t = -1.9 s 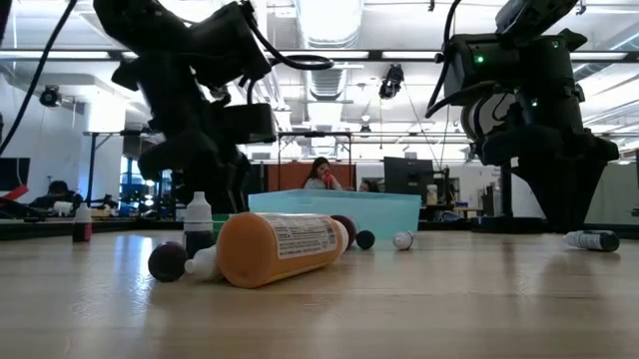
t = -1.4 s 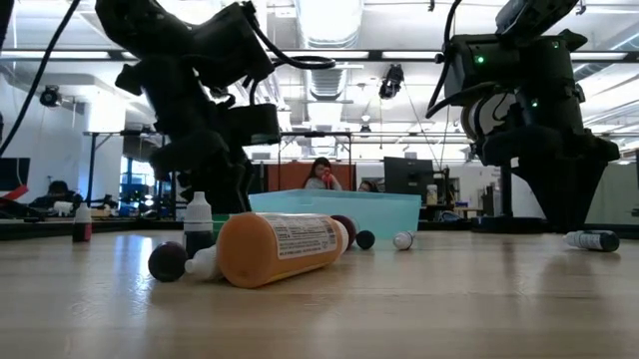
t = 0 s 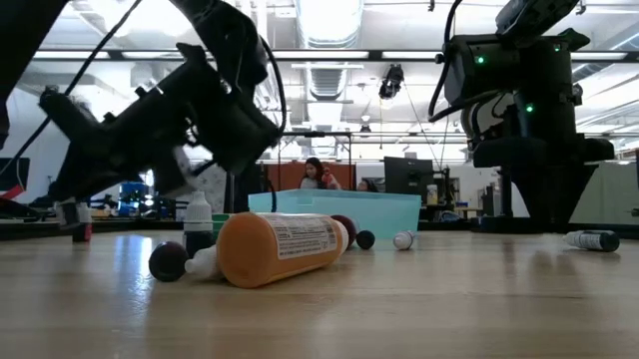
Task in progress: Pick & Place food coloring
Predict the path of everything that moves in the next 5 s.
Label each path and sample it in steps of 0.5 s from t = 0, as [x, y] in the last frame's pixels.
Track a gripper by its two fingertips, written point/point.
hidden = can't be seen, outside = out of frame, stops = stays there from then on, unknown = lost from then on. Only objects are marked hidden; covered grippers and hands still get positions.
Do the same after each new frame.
dark food coloring bottle with white cap: [66, 207] [51, 220] [60, 223] [87, 224] [107, 224] [113, 224] stops
robot's left gripper: [58, 200]/[54, 200] [48, 216]/[40, 216] [61, 219]/[52, 219] [88, 222]/[79, 222] [109, 223]/[92, 223] [129, 211]/[110, 212] [184, 178]/[172, 176] [198, 140]/[190, 138] [256, 106]/[264, 101] [270, 94]/[279, 85] [280, 93]/[292, 82]
robot's right gripper: [544, 232]/[561, 228] [543, 232]/[559, 227] [544, 232]/[560, 227] [547, 232]/[563, 228] [545, 232]/[562, 228] [546, 232]/[562, 228] [543, 232]/[560, 228] [503, 222]/[507, 221] [493, 190]/[504, 200] [506, 170]/[512, 183] [477, 167]/[473, 177]

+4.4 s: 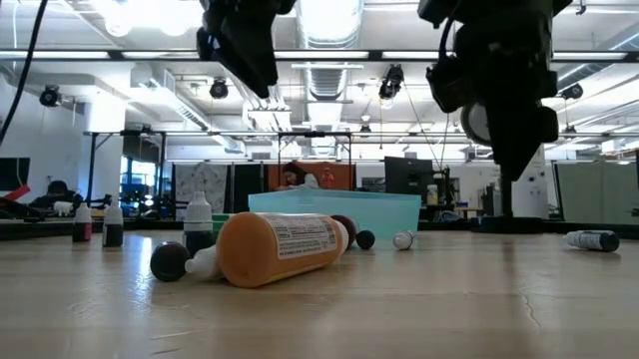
green food coloring bottle with white cap: [592, 240] [592, 240] [592, 240] [592, 240] [592, 240] [592, 240] [592, 240] [592, 240] [597, 240] [570, 231] [504, 205]
robot's left gripper: [266, 95]/[274, 88] [280, 93]/[292, 82] [280, 93]/[293, 82] [281, 93]/[293, 82] [281, 93]/[293, 82] [281, 92]/[293, 81] [287, 90]/[299, 78] stops
robot's right gripper: [502, 167]/[509, 181] [493, 168]/[489, 180] [452, 159]/[449, 167] [513, 185]/[526, 186] [579, 219]/[596, 215] [565, 229]/[589, 226] [559, 235]/[583, 233] [565, 246]/[587, 245] [573, 247]/[582, 247] [555, 241]/[561, 240] [474, 180]/[478, 180]

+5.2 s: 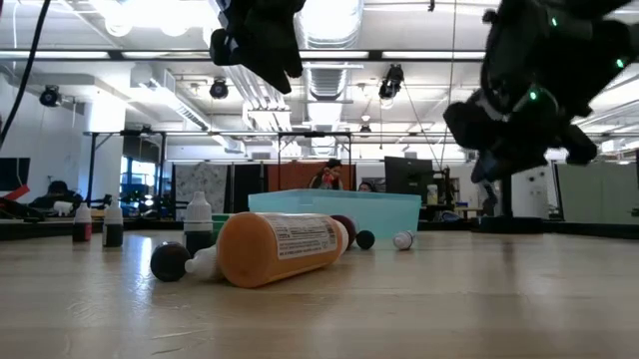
green food coloring bottle with white cap: [485, 191] [490, 219] [489, 218] [493, 222] [479, 233] [479, 233] [480, 233] [483, 233] stops
robot's right gripper: [476, 184]/[481, 185] [482, 212]/[487, 213] [480, 210]/[485, 211] [482, 214]/[488, 216] [484, 213]/[489, 215] [462, 213]/[486, 222] [467, 236]/[503, 247] [484, 243]/[503, 248] [488, 238]/[499, 240] [491, 214]/[491, 214] [515, 228]/[503, 225]

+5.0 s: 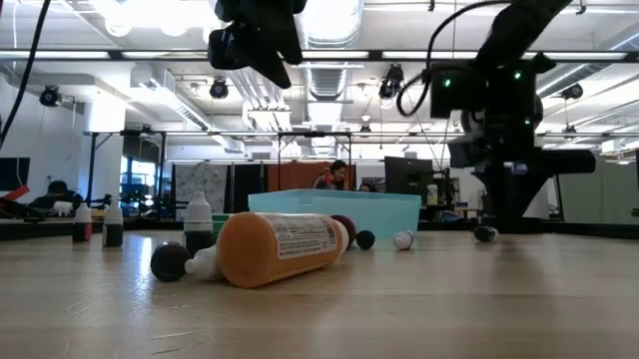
green food coloring bottle with white cap: [486, 233] [486, 233] [486, 233] [487, 230] [583, 210] hidden hidden hidden hidden hidden hidden
robot's left gripper: [289, 83]/[299, 68] [293, 81]/[304, 65] [295, 80]/[305, 64] [296, 79]/[308, 62] [308, 72]/[319, 54] stops
robot's right gripper: [515, 228]/[503, 225] [505, 230]/[484, 226] [505, 244]/[488, 241] [503, 236]/[495, 235] outside outside outside outside outside outside outside

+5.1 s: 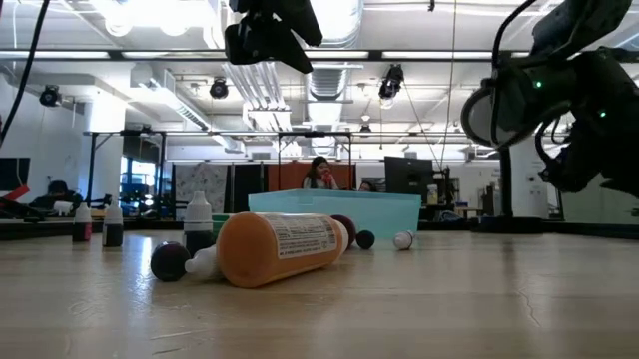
robot's right gripper: outside outside outside outside outside outside [482, 177]/[482, 177] [578, 210]/[587, 212] [612, 252]/[621, 246] [612, 250]/[616, 248] [599, 248]/[603, 246]

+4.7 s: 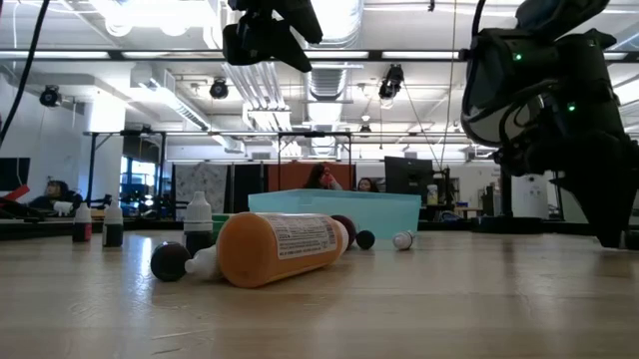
green food coloring bottle with white cap: [621, 240] [624, 241] [624, 241] [627, 241] [629, 241] [631, 241] [631, 241] [631, 241] [633, 241] [574, 231] [489, 211]
robot's right gripper: [619, 250]/[623, 248] [524, 232]/[526, 233] [581, 237]/[590, 238] [602, 257]/[607, 254] [603, 222]/[615, 219] outside outside [631, 254]/outside [635, 254]/outside [568, 242]/[573, 241] [455, 203]/[461, 203]

